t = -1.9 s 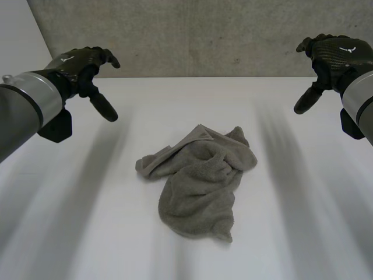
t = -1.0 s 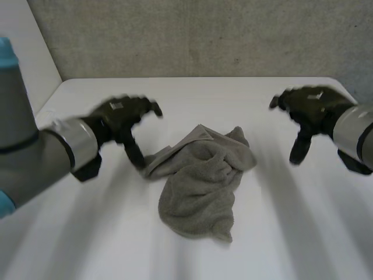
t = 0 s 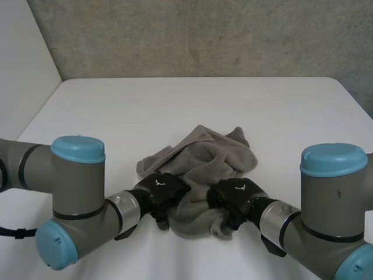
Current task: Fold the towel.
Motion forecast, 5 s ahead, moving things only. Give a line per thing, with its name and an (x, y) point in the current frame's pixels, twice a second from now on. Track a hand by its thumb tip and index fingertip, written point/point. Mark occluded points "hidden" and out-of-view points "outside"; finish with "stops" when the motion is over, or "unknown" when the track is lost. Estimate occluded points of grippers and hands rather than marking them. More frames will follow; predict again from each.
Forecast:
gray towel: (200, 177) (213, 136) (221, 126) (223, 148) (223, 147) (224, 147) (224, 148) (224, 150) (229, 147) (235, 145) (235, 144)
left hand: (165, 228)/(189, 189) (163, 117)/(180, 95) (168, 109)/(183, 83) (187, 191)/(196, 146) (182, 163)/(185, 132) (185, 152)/(186, 129) (200, 167)/(202, 143) (207, 176)/(208, 152) (211, 177)/(214, 153) (213, 174)/(219, 150) (204, 159)/(208, 141)
right hand: (226, 231)/(211, 206) (231, 132)/(218, 111) (241, 107)/(229, 88) (259, 162)/(245, 142) (263, 160)/(251, 140) (266, 158)/(255, 138) (265, 159)/(255, 140) (268, 160)/(258, 141) (281, 151)/(273, 133) (290, 145)/(284, 127) (289, 143)/(282, 125)

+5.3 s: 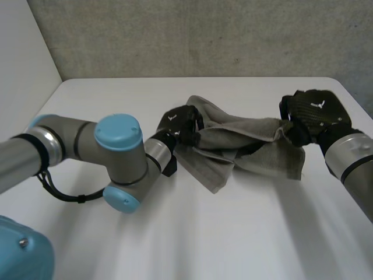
gray towel: (235, 142) (222, 154) (208, 165) (204, 171) (212, 169) (217, 168) (214, 170) (217, 170) (218, 170) (220, 169) (222, 166)
left hand: (198, 141)/(202, 128) (183, 164)/(189, 143) (169, 188)/(176, 158) (160, 198)/(168, 167) (161, 188)/(167, 167) (157, 178)/(163, 166) (146, 172)/(151, 159) (156, 189)/(165, 168) (163, 182)/(166, 169) (150, 163)/(154, 152) (132, 142)/(137, 131)
right hand: (290, 138)/(284, 120) (274, 149)/(265, 130) (258, 159)/(247, 140) (256, 161)/(244, 142) (274, 151)/(265, 134) (287, 148)/(280, 132) (282, 167)/(275, 151) (289, 165)/(283, 150) (288, 167)/(282, 152) (288, 177)/(284, 149) (287, 185)/(285, 144)

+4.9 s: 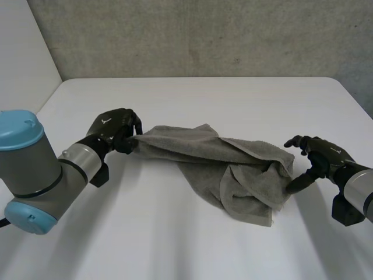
gray towel: (223, 167) (220, 162) (204, 134) (188, 107) (199, 130) (199, 146) (199, 155) stops
left hand: (135, 145)/(140, 134) (119, 133)/(126, 120) (111, 99)/(119, 88) (103, 65)/(111, 56) (115, 116)/(122, 108) (116, 150)/(121, 142) (116, 170)/(120, 164) (118, 178)/(124, 167) (120, 183)/(128, 165) (122, 181)/(129, 162) (124, 182)/(133, 152)
right hand: (288, 190)/(286, 146) (282, 164)/(283, 138) (272, 107)/(268, 84) (263, 50)/(252, 30) (262, 128)/(250, 110) (277, 169)/(264, 150) (297, 191)/(284, 160) (302, 209)/(286, 169) (309, 224)/(291, 191) (312, 222)/(296, 192) (282, 216)/(270, 187)

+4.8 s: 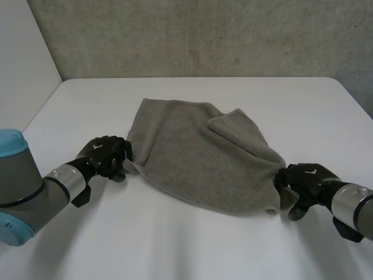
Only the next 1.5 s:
gray towel: (202, 158) (197, 157) stops
left hand: (123, 178)/(130, 159) (125, 185)/(135, 147) (127, 178)/(135, 154) (129, 169)/(133, 156)
right hand: (292, 218)/(279, 188) (272, 214)/(261, 186) (266, 214)/(256, 186) (255, 215)/(244, 184)

